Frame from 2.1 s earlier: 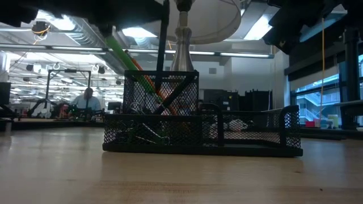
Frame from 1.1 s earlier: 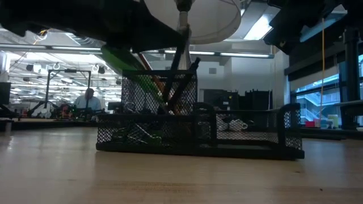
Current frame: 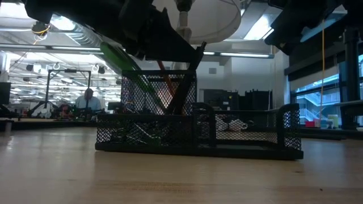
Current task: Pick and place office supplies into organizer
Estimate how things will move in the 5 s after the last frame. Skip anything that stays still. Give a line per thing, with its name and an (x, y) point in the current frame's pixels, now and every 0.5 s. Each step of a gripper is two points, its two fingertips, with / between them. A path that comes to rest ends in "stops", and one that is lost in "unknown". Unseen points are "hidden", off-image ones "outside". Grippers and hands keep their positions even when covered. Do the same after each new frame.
black pen: (184, 84) (183, 86) (182, 88) stops
robot's left gripper: (196, 63)/(198, 62) (195, 59)/(200, 56) outside outside outside outside outside (104, 7)/outside (102, 35)/(105, 29) (101, 38)/(103, 31) (100, 38)/(102, 31)
robot's right gripper: (272, 27)/(265, 41) (273, 29)/(266, 42) (277, 49)/(273, 60) (291, 81)/(293, 86) (290, 81)/(292, 86) (289, 81)/(292, 86) (290, 81)/(292, 86) (306, 94)/(311, 96) (309, 107)/(315, 107) (311, 119)/(316, 118) (332, 144)/(338, 143)

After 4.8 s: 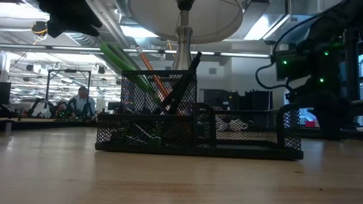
black pen: (314, 136) (314, 136) (314, 136) (306, 122) (314, 100) (292, 68) (302, 40) (269, 15) (216, 1) hidden hidden
robot's left gripper: (100, 38)/(102, 31) (101, 38)/(104, 31) (101, 38)/(104, 31) (101, 38)/(104, 31) (101, 38)/(103, 31) (99, 39)/(101, 32) (109, 22)/(107, 12) outside outside outside outside
robot's right gripper: (328, 140)/(332, 139) (333, 143)/(337, 143) (334, 143)/(336, 143) (316, 124)/(317, 125) (333, 102)/(333, 106) (330, 65)/(329, 71) (362, 20)/(359, 29) outside outside outside outside

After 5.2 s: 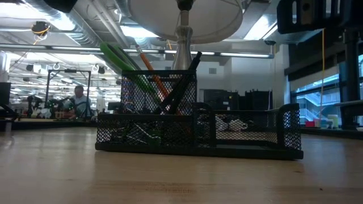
robot's left gripper: outside outside outside outside outside (185, 4)/(185, 4) (149, 26)/(149, 26) outside outside stops
robot's right gripper: outside outside outside outside outside/(289, 13) outside/(291, 22) (258, 23)/(256, 49) (234, 59)/(229, 73) (221, 78)/(216, 89) (215, 85)/(212, 95) (215, 87)/(213, 92)

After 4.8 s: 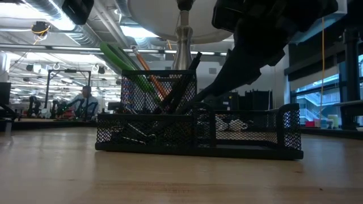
black mesh desk organizer: (193, 124) (193, 124) (192, 124) (192, 124) (192, 124) (190, 124) (180, 123) stops
black pen: (180, 91) (180, 91) (180, 92) (180, 92) (180, 92) (179, 92) (168, 93) stops
black pen: (178, 111) (181, 109) (187, 95) (192, 42) (197, 25) (186, 54) (176, 65) stops
robot's right gripper: (215, 86)/(213, 93) (215, 88)/(214, 91) (222, 76)/(221, 79) (239, 35)/(237, 40) (228, 3)/(227, 7) (217, 37)/(217, 40) (207, 45)/(208, 48) (208, 46)/(209, 50) stops

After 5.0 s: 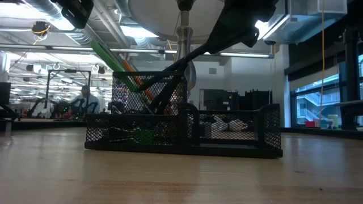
black pen: (175, 66) (176, 67) (179, 68) (177, 67) (169, 62) (167, 62) (167, 67) (167, 73) (165, 79) (160, 87) (156, 94)
robot's right gripper: (209, 47)/(209, 52) (208, 48)/(209, 52) (204, 48)/(206, 53) (206, 47)/(208, 52) (197, 34)/(199, 41) (199, 35)/(201, 40) (198, 34)/(200, 39) (197, 30)/(201, 42) (198, 30)/(202, 44) (280, 9)/(275, 24) (358, 72)/(344, 73)

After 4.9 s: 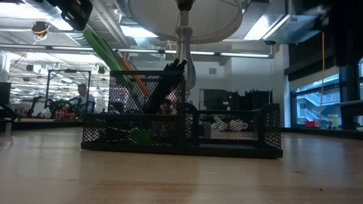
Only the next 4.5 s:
black mesh desk organizer: (176, 123) (176, 123) (176, 123) (176, 123) (176, 123) (170, 123) (163, 123) stops
black pen: (162, 94) (162, 94) (162, 94) (162, 94) (162, 94) (157, 94) (152, 94) stops
black pen: (156, 94) (156, 94) (156, 94) (156, 94) (156, 94) (151, 94) (147, 94) stops
orange pencil: hidden hidden hidden hidden hidden hidden (315, 153) (321, 153) (329, 154) (338, 154)
robot's left gripper: outside outside (115, 3)/(115, 2) (116, 4)/(116, 4) (118, 7)/(118, 6) (123, 14)/(123, 14) (121, 11)/(121, 11) (119, 9)/(119, 9) stops
robot's right gripper: (355, 64)/(343, 66) outside/(349, 111) outside outside outside outside (332, 152)/(332, 152) (328, 154)/(326, 155) (345, 143)/(329, 145) outside

